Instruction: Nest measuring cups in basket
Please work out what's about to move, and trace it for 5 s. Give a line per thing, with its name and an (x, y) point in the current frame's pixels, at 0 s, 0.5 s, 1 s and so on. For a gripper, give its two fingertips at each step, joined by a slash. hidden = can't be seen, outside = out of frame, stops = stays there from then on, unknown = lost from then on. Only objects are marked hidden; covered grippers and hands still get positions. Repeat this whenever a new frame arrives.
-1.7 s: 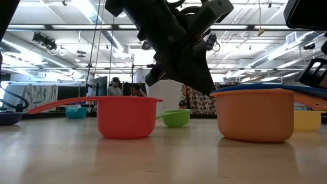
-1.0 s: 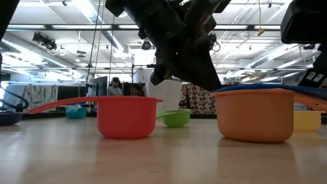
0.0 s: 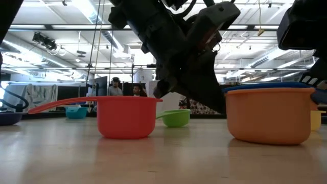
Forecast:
orange measuring cup: (269, 116) (269, 116) (269, 116) (269, 116) (268, 116) (265, 116) (262, 116) stops
blue measuring cup: (268, 105) (268, 105) (268, 105) (268, 105) (267, 105) (264, 105) (262, 106) stops
robot's left gripper: (224, 110)/(224, 109) (222, 111)/(223, 111) (221, 112)/(221, 112) (220, 113)/(220, 113) (219, 114)/(220, 113) (219, 114)/(220, 113) (219, 114)/(220, 113) (205, 112)/(205, 112) (155, 34)/(155, 34) outside (85, 29)/(82, 20)
robot's right gripper: outside outside outside outside outside (290, 114)/(290, 114) (257, 98)/(257, 98) (263, 95)/(263, 95) (280, 21)/(280, 21) outside outside

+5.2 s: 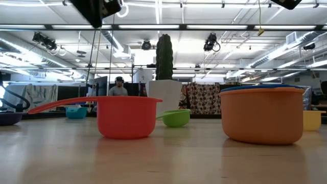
orange measuring cup: (262, 116) (262, 116) (262, 116) (262, 116) (259, 115) (252, 115) (248, 115) (248, 115) (248, 115) (252, 115) (254, 111)
blue measuring cup: (262, 106) (262, 106) (262, 106) (262, 106) (259, 106) (252, 107) (248, 108) (248, 108) (248, 108) (252, 107) (254, 103)
robot's left gripper: (97, 26)/(90, 17) (169, 51)/(171, 45) (185, 61)/(186, 57) (200, 77)/(200, 77) (213, 78)/(213, 78) (213, 76)/(212, 76) (192, 90)/(192, 90) (187, 84)/(187, 84) (212, 106)/(212, 106) (219, 107)/(219, 107) (224, 105)/(224, 105)
robot's right gripper: outside outside (326, 12)/(325, 13) (304, 44)/(303, 44) (301, 86)/(300, 86) (296, 106)/(296, 106) (305, 65)/(305, 65) (277, 90)/(277, 90) (267, 95)/(267, 95) (269, 100)/(269, 100) (281, 88)/(281, 88)

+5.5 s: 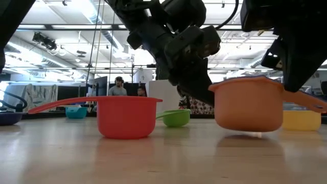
orange measuring cup: (253, 104) (255, 115) stops
blue measuring cup: (253, 97) (255, 107) stops
robot's left gripper: (223, 106)/(223, 106) (215, 110)/(215, 109) (192, 93)/(192, 93) (137, 62)/(137, 61) (91, 48)/(87, 41) (95, 52)/(91, 44) (74, 60)/(69, 54) (68, 60)/(63, 54) (79, 61)/(75, 56) stops
robot's right gripper: (288, 90)/(288, 90) (311, 91)/(307, 92) (291, 88)/(291, 88) (263, 44)/(262, 45) (259, 41)/(252, 45) (272, 31)/(260, 37) (208, 22)/(199, 27) (224, 54)/(217, 57) (227, 77)/(227, 77) (235, 95)/(235, 95) (247, 104)/(247, 104)

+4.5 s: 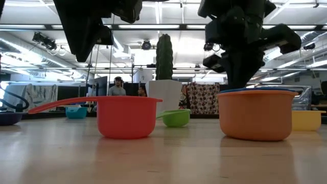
orange measuring cup: (255, 115) (253, 114) (244, 114) (247, 114) (247, 114) (247, 114) (247, 114) (247, 114) (247, 114) (249, 114) (252, 114)
blue measuring cup: (255, 107) (254, 106) (245, 106) (248, 105) (248, 105) (248, 105) (248, 105) (248, 105) (248, 105) (250, 105) (253, 106)
red measuring cup: (121, 116) (121, 116) (121, 116) (121, 116) (121, 116) (121, 116) (121, 116) (121, 116) (121, 116) (127, 116) (134, 116)
robot's left gripper: (81, 61)/(77, 56) (81, 61)/(77, 56) (82, 62)/(77, 56) (82, 62)/(77, 56) (92, 59)/(88, 53) (193, 22)/(194, 11) (249, 28)/(249, 28) (230, 40)/(231, 40) (200, 71)/(200, 71) (214, 115)/(214, 115) (219, 123)/(219, 123)
robot's right gripper: (235, 95)/(235, 95) (247, 104)/(247, 104) (274, 103)/(274, 103) (306, 86)/(306, 86) (256, 68)/(256, 68) (280, 24)/(280, 24) (301, 11)/(301, 11) (302, 3)/(302, 3) (288, 48)/(288, 48) (283, 88)/(283, 88) (297, 116)/(297, 116)

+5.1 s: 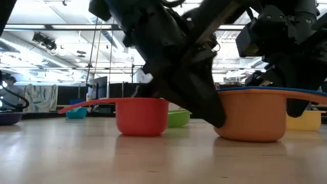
orange measuring cup: (253, 114) (264, 114) (265, 113) (268, 114) (270, 114) (270, 114) (270, 114) (270, 114) (273, 115) (277, 115) (281, 115)
blue measuring cup: (254, 106) (265, 103) (266, 102) (269, 105) (271, 106) (271, 106) (271, 106) (271, 106) (275, 107) (278, 107) (282, 107)
red measuring cup: (136, 116) (150, 114) (152, 114) (153, 114) (155, 115) (156, 115) (156, 115) (156, 115) (157, 115) stops
robot's left gripper: (222, 125)/(222, 125) (227, 123)/(227, 123) (226, 122)/(226, 122) (226, 122)/(227, 122) (267, 79)/(267, 79) (301, 34)/(301, 33) (320, 26)/(320, 26) (285, 64)/(285, 64) (245, 95)/(245, 95) (247, 115)/(247, 115) (243, 114)/(243, 114)
robot's right gripper: (298, 114)/(298, 114) (304, 102)/(304, 102) (296, 105)/(296, 105) (313, 86)/(313, 86) (269, 93)/(269, 93) (244, 94)/(244, 94) (231, 89)/(231, 89) (247, 84)/(247, 84) (265, 80)/(265, 80) (277, 77)/(277, 77) (285, 76)/(285, 76)

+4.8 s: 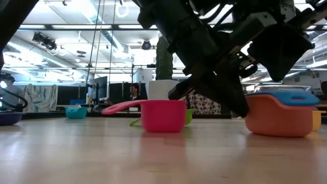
orange measuring cup: (279, 115) (283, 115) (287, 115) (289, 115) (289, 115) (289, 115) (289, 115) (289, 115) (289, 115) (285, 115) (281, 115)
red measuring cup: (158, 115) (160, 115) (162, 115) (162, 115) (162, 115) (162, 115) (160, 115) (178, 83) (218, 9) (236, 34) (255, 59)
robot's left gripper: (245, 115)/(245, 115) (245, 110)/(245, 110) (243, 103)/(243, 103) (189, 62)/(191, 59) (174, 74)/(182, 68) (179, 100)/(185, 97) (177, 123)/(180, 123) (200, 86)/(201, 85) outside (274, 21)/(275, 19) (300, 49)/(302, 47)
robot's right gripper: (279, 77)/(279, 77) (285, 76)/(285, 76) (268, 80)/(268, 80) (258, 37)/(258, 37) (254, 23)/(254, 24) (255, 24)/(254, 24) (255, 24)/(255, 24) outside outside outside outside

